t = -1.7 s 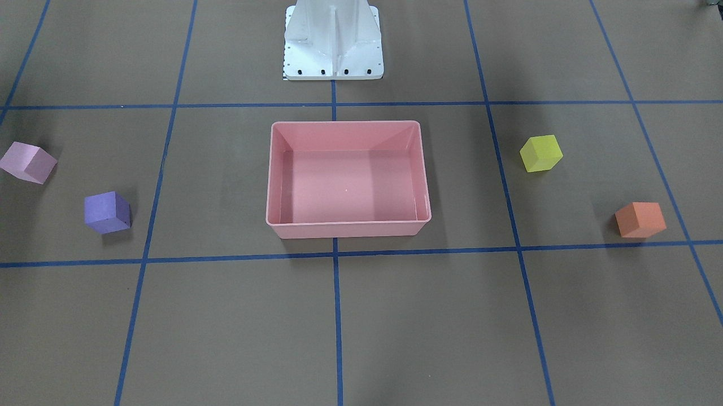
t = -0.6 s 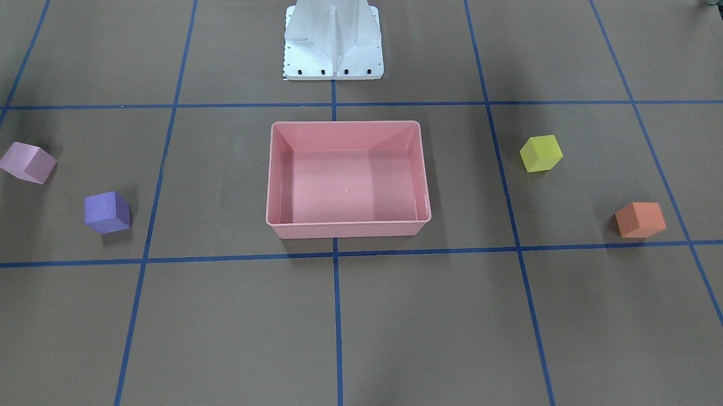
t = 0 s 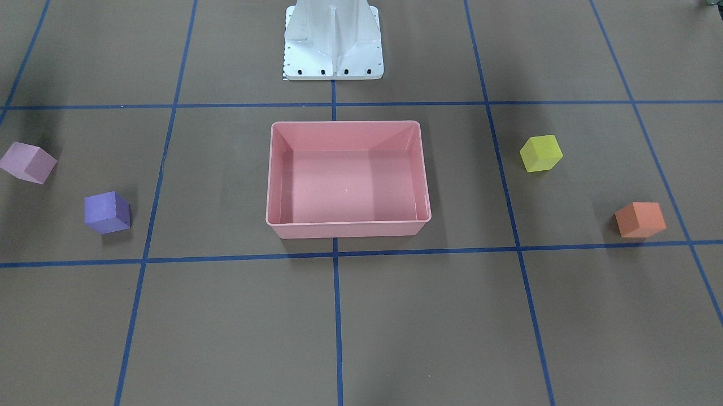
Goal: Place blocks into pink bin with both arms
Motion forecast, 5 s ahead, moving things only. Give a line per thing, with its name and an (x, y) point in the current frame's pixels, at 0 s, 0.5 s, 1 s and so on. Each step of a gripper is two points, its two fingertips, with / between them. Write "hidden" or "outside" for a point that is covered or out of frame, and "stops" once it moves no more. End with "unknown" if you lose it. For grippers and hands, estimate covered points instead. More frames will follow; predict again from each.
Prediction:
light pink block: (28, 162) (28, 162) (28, 162) (28, 162) (27, 163) (27, 164) (52, 168) (107, 178) (162, 188) (236, 186) (283, 186)
robot's left gripper: outside outside outside outside outside outside outside (690, 148)/(656, 148) (596, 157)/(564, 162) (564, 154)/(534, 161) (565, 152)/(535, 159)
robot's right gripper: outside outside (11, 157)/outside (29, 163)/outside (31, 163)/outside (35, 166)/(3, 161) (41, 166)/(20, 163) (73, 182)/(51, 180) (167, 193)/(144, 188) (278, 188)/(254, 182) (314, 189)/(291, 183)

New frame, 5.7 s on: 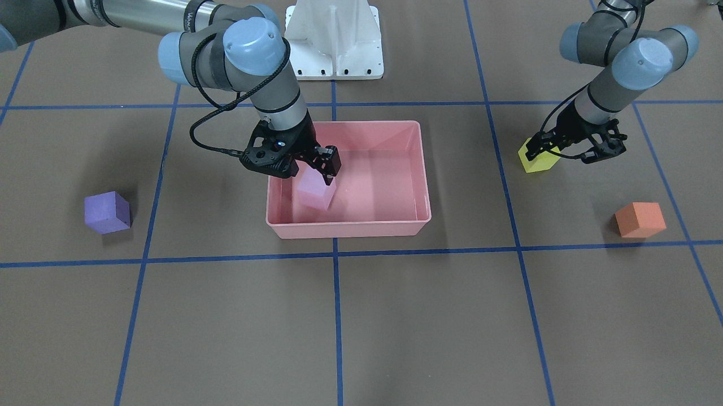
purple block: (107, 212) (107, 212) (107, 212) (107, 212) (107, 212) (107, 212) (107, 212) (107, 212) (107, 212) (128, 210) (178, 205)
yellow block: (539, 155) (482, 151) (425, 148) (369, 145) (368, 149) (369, 153) (371, 158) (376, 167) (380, 175) stops
robot's left gripper: (554, 151)/(528, 157) (538, 140)/(518, 144) (472, 132)/(451, 137) (381, 137)/(359, 143) (376, 150)/(355, 157) (383, 151)/(362, 158) (383, 149)/(358, 157) (388, 145)/(351, 157) (388, 144)/(351, 157) (386, 139)/(348, 149) (434, 133)/(392, 139)
robot's right gripper: (328, 182)/(295, 173) (262, 181)/(224, 170) (142, 199)/(101, 191) (89, 207)/(43, 204) (112, 212)/(67, 213) (142, 207)/(98, 211) (129, 206)/(81, 210) (134, 204)/(87, 209) (130, 204)/(83, 209) (132, 205)/(100, 208) (172, 204)/(140, 206)

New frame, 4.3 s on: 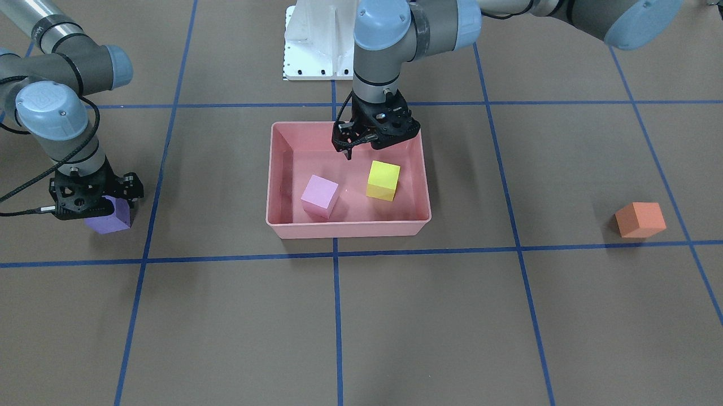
purple block: (107, 212) (157, 207) (209, 200) (264, 186) (313, 174) (346, 164) (342, 158) stops
orange block: (639, 220) (639, 220) (639, 220) (639, 220) (639, 220) (639, 220) (639, 220) (637, 220) (607, 217) (576, 215) (494, 190)
robot's left gripper: (387, 143)/(350, 155) (401, 132)/(360, 140) (506, 140)/(463, 144) (621, 162)/(575, 162) (667, 214)/(619, 214) (678, 230)/(632, 230) (683, 221)/(638, 222) (671, 218)/(629, 218) (666, 222)/(629, 222) (614, 225)/(593, 227) (466, 177)/(445, 182)
robot's right gripper: (131, 206)/(90, 210) (141, 203)/(110, 206) (232, 194)/(200, 193) (328, 166)/(299, 164) (354, 163)/(328, 161) (365, 153)/(328, 150) (310, 167)/(268, 163) (257, 185)/(212, 181) (210, 193)/(165, 188) (109, 194)/(62, 193) (57, 192)/(8, 195)

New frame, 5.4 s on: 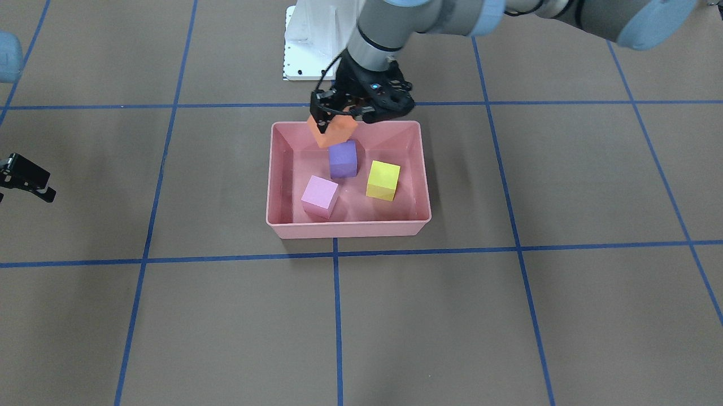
orange block: (332, 127) (325, 140) (318, 152) (314, 158) stops
robot's left gripper: (349, 126)/(325, 131) (322, 120)/(297, 125) (327, 126)/(289, 132) (401, 121)/(361, 124) (549, 124)/(506, 123) (703, 141)/(655, 133) outside outside outside outside outside
robot's right gripper: (52, 198)/(3, 201) (53, 202)/(4, 205) (53, 200)/(4, 204) (39, 202)/outside outside outside outside outside outside outside outside

